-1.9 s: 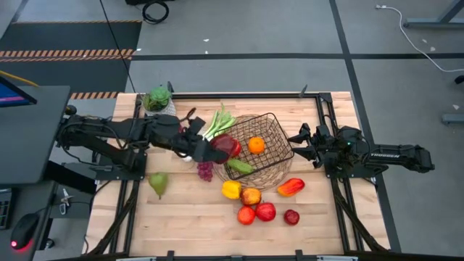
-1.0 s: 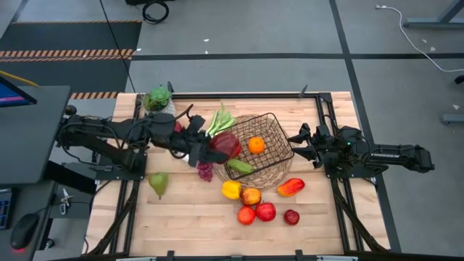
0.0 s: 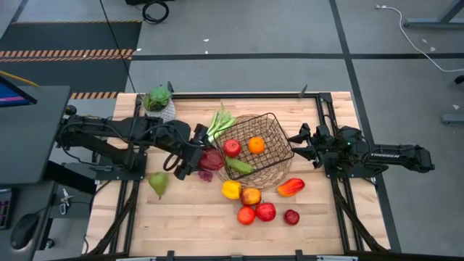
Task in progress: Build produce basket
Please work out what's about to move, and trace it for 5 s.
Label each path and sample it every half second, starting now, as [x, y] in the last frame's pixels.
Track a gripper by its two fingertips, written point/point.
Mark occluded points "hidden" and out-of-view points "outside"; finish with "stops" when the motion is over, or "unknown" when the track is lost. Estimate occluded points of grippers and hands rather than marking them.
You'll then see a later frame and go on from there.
dark red apple: [210, 159] [214, 155] [234, 141] [251, 135] [257, 135] [256, 140] [254, 142] [250, 144] [250, 153] stops
robot's left gripper: [217, 150]/[208, 169] [220, 149]/[216, 169] [236, 144]/[239, 160] [248, 130]/[250, 146] [255, 128]/[257, 145] [253, 135]/[257, 150] [251, 137]/[255, 152] [245, 138]/[250, 153] [243, 145]/[247, 161] [251, 151]/[249, 171] [252, 191]/[238, 207]

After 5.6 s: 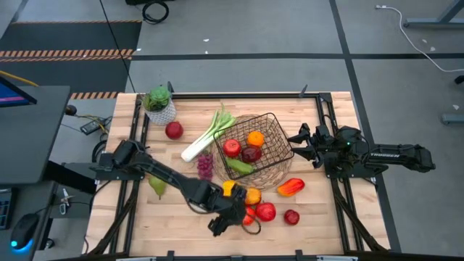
orange-red tomato: [246, 215] [246, 215] [245, 216] [243, 216] [244, 215] [249, 210] [253, 208] [259, 203] [268, 190] [292, 207] [298, 198]
robot's left gripper: [245, 205]/[233, 224] [252, 216]/[241, 233] [252, 212]/[242, 229] [250, 212]/[240, 229] [251, 207]/[242, 222] [259, 200]/[247, 209] [266, 213]/[250, 203] [271, 193]/[260, 203] [267, 180]/[277, 198] [295, 196]/[305, 212] [302, 192]/[311, 199]

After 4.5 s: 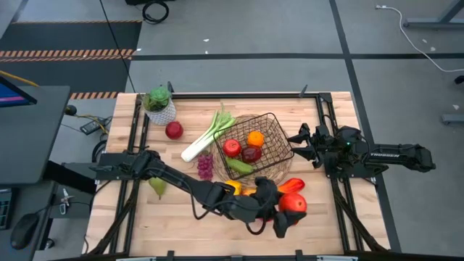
orange-red tomato: [292, 207] [298, 198] [299, 196] [293, 189] [285, 182] hidden hidden hidden hidden [272, 154] [272, 154]
robot's left gripper: [295, 196]/[305, 212] [302, 192]/[311, 199] [305, 190]/[312, 196] [299, 177]/[308, 200] [277, 160]/[284, 179] [252, 137]/[264, 150] [259, 135]/[270, 149] [265, 134]/[274, 149] [267, 138]/[275, 152] [267, 140]/[276, 156] [262, 135]/[269, 154]

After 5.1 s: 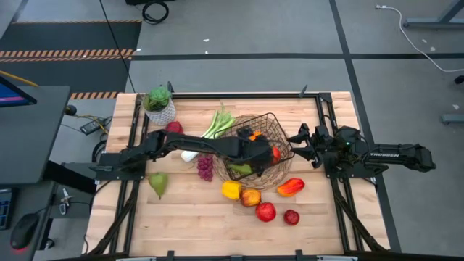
robot's left gripper: [255, 134]/[262, 152] [231, 125]/[241, 143] [227, 122]/[237, 138] [221, 120]/[229, 138] [213, 121]/[218, 140] [211, 134]/[216, 154] [200, 145]/[204, 165] [177, 136]/[185, 155] [178, 138]/[183, 158] [174, 166]/[171, 185] [167, 178]/[152, 193]

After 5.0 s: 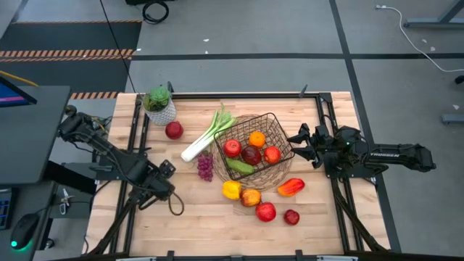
robot's left gripper: [167, 178]/[152, 193] [159, 174]/[153, 193] [159, 173]/[155, 192] [159, 174]/[155, 192] [160, 171]/[157, 187] [170, 173]/[164, 187] [173, 185]/[164, 197] [167, 177]/[157, 191] [158, 172]/[153, 191] [151, 172]/[152, 191] [157, 174]/[157, 192]

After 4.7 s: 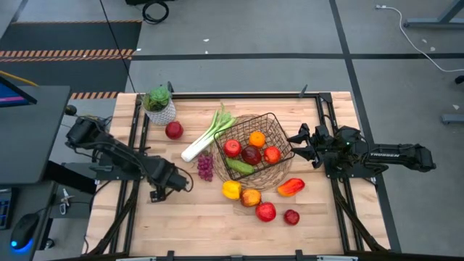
green pear: hidden [166, 186] [171, 181] [186, 158] [200, 142] [203, 144] [203, 149] [202, 147] [202, 144] [202, 144] [203, 140]
robot's left gripper: [154, 173]/[156, 191] [162, 175]/[160, 192] [164, 172]/[162, 188] [187, 151]/[188, 167] [205, 139]/[206, 152] [212, 144]/[205, 160] [212, 144]/[204, 163] [212, 133]/[205, 148] [213, 135]/[205, 142] [213, 133]/[205, 144] [209, 134]/[209, 151]

